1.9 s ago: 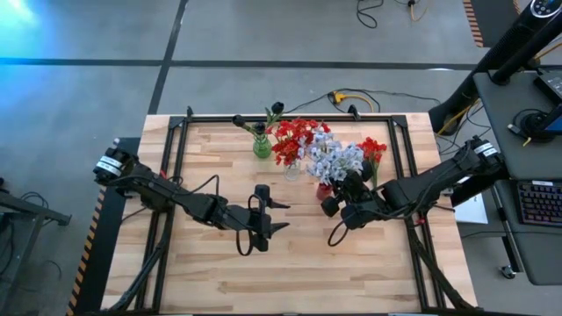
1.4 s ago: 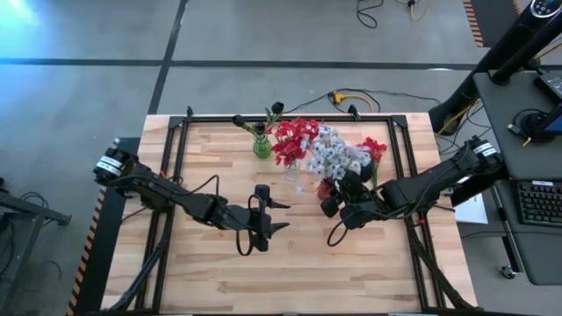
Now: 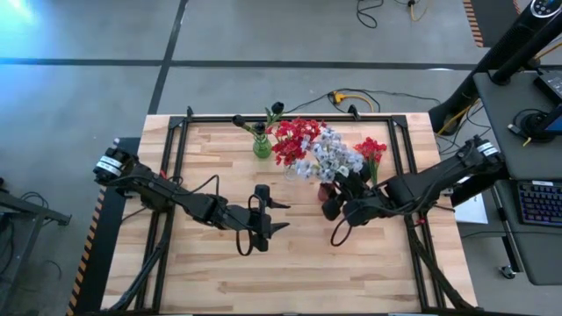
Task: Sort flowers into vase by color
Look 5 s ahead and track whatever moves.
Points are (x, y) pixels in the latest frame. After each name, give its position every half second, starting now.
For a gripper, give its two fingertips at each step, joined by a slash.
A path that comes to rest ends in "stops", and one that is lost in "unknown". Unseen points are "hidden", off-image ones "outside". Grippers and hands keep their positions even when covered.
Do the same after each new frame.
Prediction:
robot's left gripper: (290, 207)/(290, 222) (290, 207)/(290, 222) (290, 207)/(290, 221) (290, 207)/(290, 221) (290, 207)/(290, 221) (290, 207)/(290, 221) (290, 206)/(290, 221) (289, 214)/(286, 228) (273, 186)/(273, 202) (247, 169)/(249, 185) (234, 157)/(238, 173)
robot's right gripper: (321, 184)/(328, 176) (324, 185)/(331, 177) (325, 185)/(332, 177) (325, 191)/(332, 182) (328, 188)/(334, 179) (332, 188)/(338, 178) (338, 196)/(342, 186) (348, 197)/(353, 187) (341, 193)/(348, 184) (337, 192)/(344, 182) (333, 203)/(342, 189)

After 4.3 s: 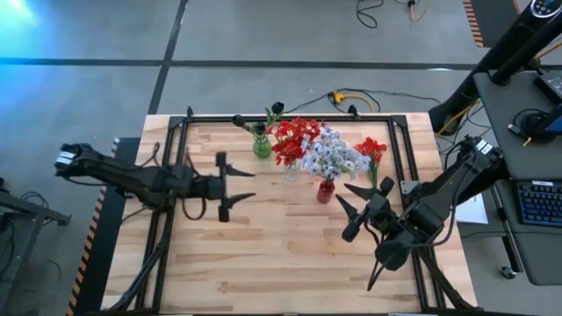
robot's left gripper: (256, 177)/(257, 192) (239, 163)/(242, 179) (229, 148)/(235, 163) (230, 147)/(236, 163) (231, 147)/(237, 162) (233, 147)/(239, 162) (255, 172)/(258, 187) (257, 177)/(259, 192) stops
robot's right gripper: (336, 194)/(343, 185) (336, 193)/(344, 181) (342, 193)/(352, 182) (339, 180)/(351, 169) (342, 192)/(351, 180) (342, 185)/(352, 176) (340, 194)/(349, 183) (333, 192)/(342, 181) (329, 189)/(338, 179) (332, 183)/(342, 173) (328, 182)/(338, 171)

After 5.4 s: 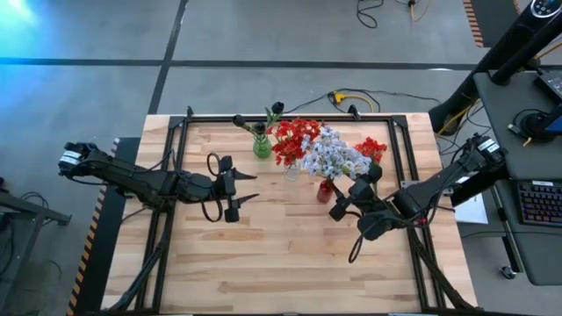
robot's right gripper: (328, 179)/(338, 169) (331, 175)/(336, 170) (332, 175)/(334, 173) (331, 176)/(333, 175) (331, 177)/(332, 175) (331, 177)/(331, 177) (331, 179)/(331, 178) (331, 181)/(331, 181) stops

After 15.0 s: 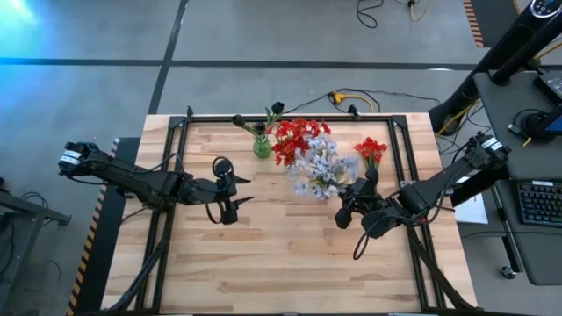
small red flower bunch: (371, 158) (371, 158) (371, 158) (371, 158) (371, 158) (371, 158) (371, 158) (371, 158) (371, 158) (371, 158) (360, 160)
robot's left gripper: (251, 182)/(253, 196) (251, 182)/(253, 196) (251, 182)/(253, 196) (253, 180)/(256, 194) (253, 171)/(255, 186) (244, 156)/(248, 171) stops
robot's right gripper: (331, 186)/(332, 185) (330, 190)/(333, 185) (334, 194)/(338, 189) (352, 195)/(355, 190) (371, 202)/(376, 199) (376, 206)/(385, 203) (372, 207)/(381, 204) (374, 203)/(384, 201) (373, 203)/(383, 200) (374, 203)/(378, 202) (374, 203)/(375, 203)

